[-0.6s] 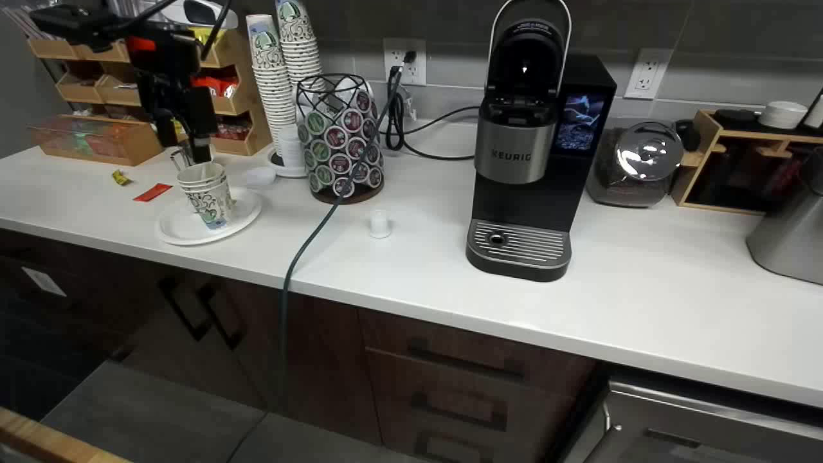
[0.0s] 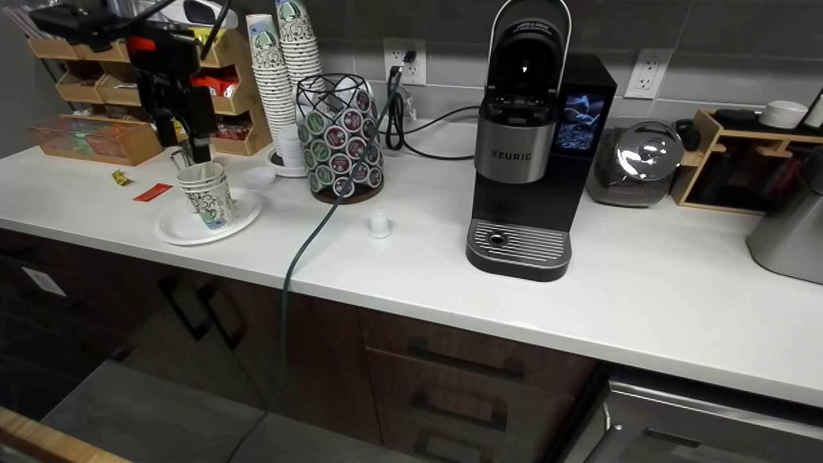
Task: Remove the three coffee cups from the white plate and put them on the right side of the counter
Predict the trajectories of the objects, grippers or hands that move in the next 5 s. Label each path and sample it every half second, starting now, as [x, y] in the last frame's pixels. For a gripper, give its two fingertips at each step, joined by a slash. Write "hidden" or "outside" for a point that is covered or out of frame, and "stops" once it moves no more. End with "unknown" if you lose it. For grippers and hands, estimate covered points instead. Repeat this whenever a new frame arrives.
gripper: [203, 162]/[172, 149] [203, 162]/[172, 149] [203, 162]/[172, 149] [204, 160]/[171, 147] [217, 140]/[175, 134] [230, 156]/[190, 150] [235, 154]/[194, 150] [250, 164]/[206, 165] [248, 170]/[204, 173] stops

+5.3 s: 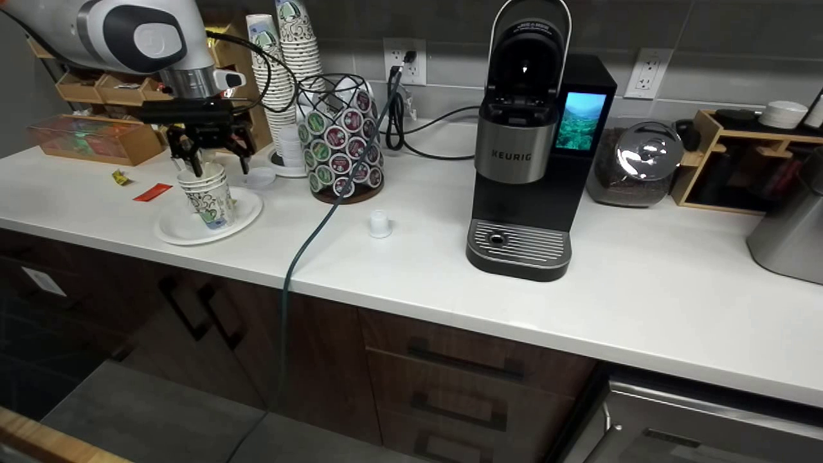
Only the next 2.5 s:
stack of three patterned paper cups: [207, 195] [207, 195] [217, 188] [241, 170] [266, 190] [282, 202]
gripper: [246, 173]/[202, 176] [238, 186]/[216, 188] [235, 172]/[232, 172] [262, 153]/[259, 153] [284, 178]/[282, 178] [300, 193]/[297, 192]

